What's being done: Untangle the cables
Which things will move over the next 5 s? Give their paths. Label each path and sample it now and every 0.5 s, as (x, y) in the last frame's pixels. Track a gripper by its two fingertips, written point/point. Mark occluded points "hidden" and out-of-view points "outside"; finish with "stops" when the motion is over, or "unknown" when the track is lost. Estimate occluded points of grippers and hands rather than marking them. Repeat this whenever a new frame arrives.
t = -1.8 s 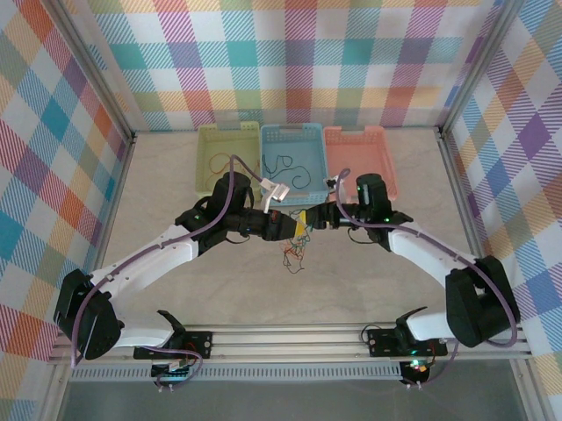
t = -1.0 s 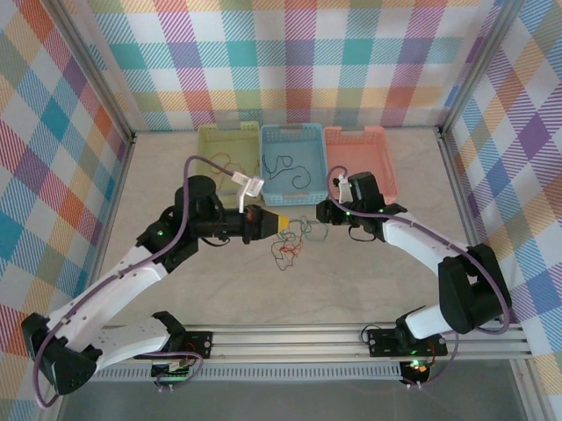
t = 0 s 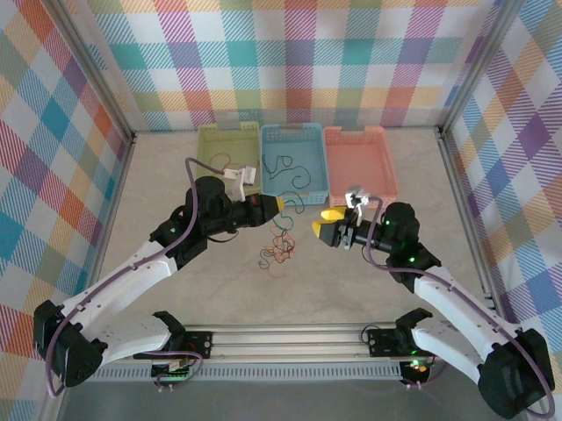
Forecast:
green cable: (287, 211) (290, 204) (287, 204) (283, 191) (287, 203) (294, 223) (301, 235) (306, 240) stops
orange cable: (280, 250) (287, 236) (284, 237) (281, 239) (284, 243) (289, 247) (291, 248) (289, 252) stops
black cable: (276, 251) (284, 240) (278, 240) (274, 241) (277, 242) (282, 243) (283, 247) (282, 253) (281, 258) stops
robot's left gripper: (282, 202)/(282, 202) (282, 194)/(283, 194) (280, 192)/(281, 192) (275, 174)/(275, 174) (231, 126)/(231, 125) (247, 179)/(252, 177) (256, 234)/(268, 225) (267, 231)/(279, 218) (281, 232)/(291, 218) (279, 234)/(289, 219) (284, 242)/(293, 227)
robot's right gripper: (313, 223)/(321, 214) (285, 242)/(293, 227) (279, 229)/(282, 223) (280, 231)/(280, 230) (289, 235)/(290, 234) (292, 235)/(293, 234) (290, 237)/(290, 236) (290, 245)/(290, 244) (289, 248)/(289, 247) stops

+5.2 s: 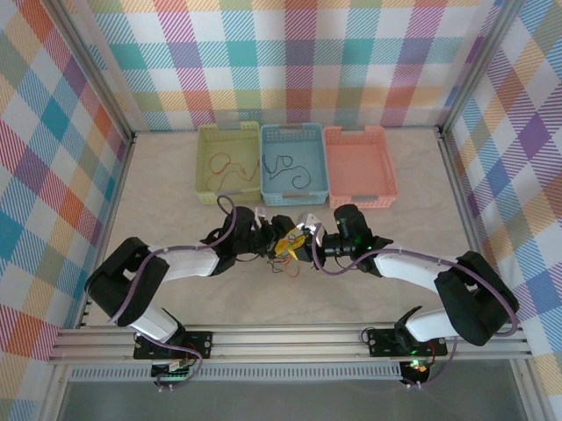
green cable: (308, 244) (313, 249) (318, 254) (317, 256) (314, 257) (310, 258) (319, 246) (332, 231) (345, 215) (360, 206) (362, 205)
orange cable: (289, 257) (289, 256) (288, 256) (282, 256) (271, 258) (260, 260) (255, 263) (250, 265) (246, 268) (241, 266) (258, 263)
black cable: (281, 260) (280, 260) (280, 260) (275, 260) (267, 260) (259, 260) (259, 257) (261, 253) (263, 249) (284, 243) (307, 239)
robot's left gripper: (289, 242)/(298, 228) (299, 234)/(302, 228) (298, 230)/(298, 229) (273, 212)/(274, 212) (263, 222)/(263, 221) (262, 224)/(263, 224) (255, 233)/(256, 232) (236, 243)/(237, 243) (226, 246)/(226, 245) (196, 242)/(196, 241) (220, 250)/(232, 241)
robot's right gripper: (289, 250)/(289, 249) (289, 250)/(289, 249) (289, 252)/(290, 251) (284, 266)/(287, 250) (298, 249)/(306, 233) (304, 253)/(310, 240) (320, 226)/(320, 226) (376, 200)/(377, 200) (373, 203)/(374, 203) (411, 203)/(412, 203) (377, 196)/(377, 196)

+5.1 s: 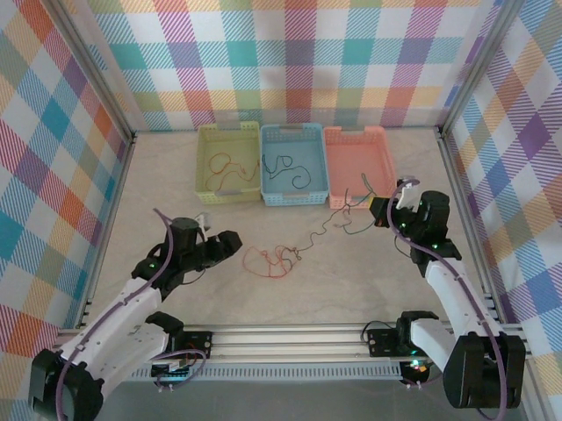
green cable: (358, 207) (352, 211) (351, 211) (352, 211) (360, 209) (358, 209) (351, 209) (344, 207) (339, 203) (334, 201) (329, 205)
black cable: (311, 239) (312, 242) (311, 242) (305, 244) (279, 253) (268, 255) stops
robot's left gripper: (227, 249)/(241, 240) (286, 237)/(303, 242) (323, 216)/(337, 228) (333, 220)/(333, 220) (259, 237)/(259, 237) (239, 240)/(239, 240) (254, 236)/(268, 233) (276, 214)/(291, 221) (307, 193)/(319, 210) (311, 182)/(323, 198) (313, 177)/(324, 191)
robot's right gripper: (371, 198)/(372, 198) (361, 204)/(361, 204) (360, 204)/(361, 204) (360, 204)/(361, 204) (372, 210)/(373, 210) (379, 212)/(379, 213) (367, 206)/(368, 206) (358, 205)/(358, 205) (344, 207)/(344, 207) (341, 210)/(341, 210) (336, 214)/(337, 214)

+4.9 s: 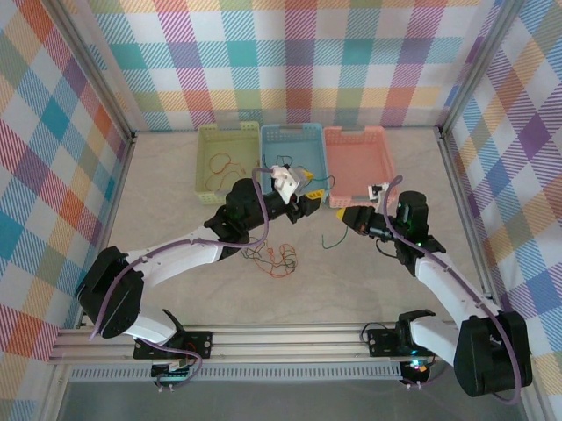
green cable: (330, 204) (327, 207) (335, 205) (328, 217) (322, 221) (315, 226) (306, 238) (300, 234) (292, 219) (286, 209) (280, 207)
robot's left gripper: (314, 177)/(324, 191) (317, 181)/(317, 181) (275, 202)/(275, 202) (265, 233)/(266, 233) (242, 216)/(267, 228) (273, 183)/(300, 203) (293, 206)/(313, 221) (308, 223)/(310, 225) (300, 206)/(300, 206) (299, 199)/(300, 199) (288, 191)/(288, 191)
robot's right gripper: (337, 213)/(337, 214) (335, 217)/(335, 217) (367, 205)/(368, 205) (375, 205)/(376, 205) (364, 203)/(364, 203) (344, 205)/(345, 205) (327, 214)/(328, 213) (325, 216)/(326, 215) (322, 220)/(334, 207) (306, 216)/(315, 212) (317, 212)/(318, 212)

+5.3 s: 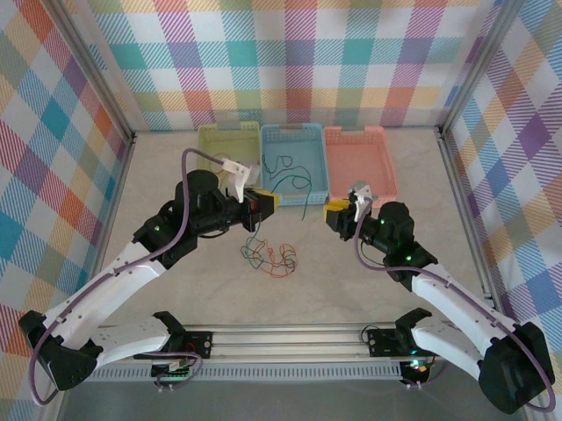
green cable: (277, 206) (279, 205) (278, 203) (278, 203) (276, 209) (275, 215) (273, 220) (303, 184) (341, 151) (350, 155) (350, 162)
robot's left gripper: (278, 197)/(278, 198) (281, 200)/(282, 200) (282, 197)/(282, 197) (282, 198)/(283, 198) (283, 199)/(283, 199) (276, 205)/(277, 205) (271, 221)/(272, 221) (303, 163)/(303, 164) (341, 131)/(342, 131) (343, 135)/(345, 135) (332, 152)/(347, 149)
robot's right gripper: (324, 208)/(329, 204) (307, 211)/(317, 210) (297, 208)/(302, 209) (294, 208)/(298, 209) (294, 209)/(294, 209) (314, 200)/(315, 200) (336, 196)/(347, 193) (366, 214)/(380, 217) (375, 216)/(387, 220) (371, 219)/(382, 222) (368, 218)/(379, 221)

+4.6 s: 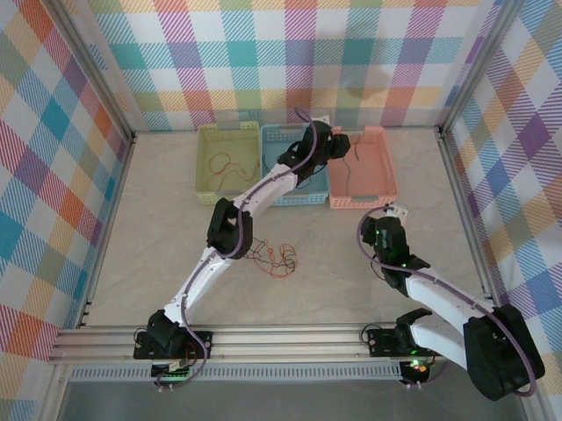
green cable: (350, 158) (350, 163) (347, 163) (343, 164) stops
orange cable: (278, 261) (278, 261) (278, 261) (278, 261) (277, 260) (276, 258) (276, 255) (280, 247) (284, 239) (287, 242) (289, 247)
black cable: (267, 253) (267, 253) (267, 253) (267, 253) (267, 252) (268, 252) (270, 250) (276, 245) (283, 239) (283, 242) (282, 246)
robot's left gripper: (341, 142)/(347, 140) (327, 151)/(342, 149) (284, 147)/(302, 147) (230, 235)/(245, 233) (225, 249)/(239, 246) (226, 249)/(241, 247) (233, 249)/(248, 247) (243, 251)/(258, 249) (255, 235)/(270, 237) (268, 234)/(284, 237) (282, 218)/(295, 227)
robot's right gripper: (370, 218)/(381, 221) (367, 218)/(379, 221) (363, 218)/(375, 220) (311, 218)/(321, 214) (288, 250)/(295, 242) (289, 255)/(292, 252) (294, 243)/(295, 243) (301, 228)/(302, 228) (299, 215)/(299, 215) (302, 224)/(302, 224) (303, 228)/(303, 228)

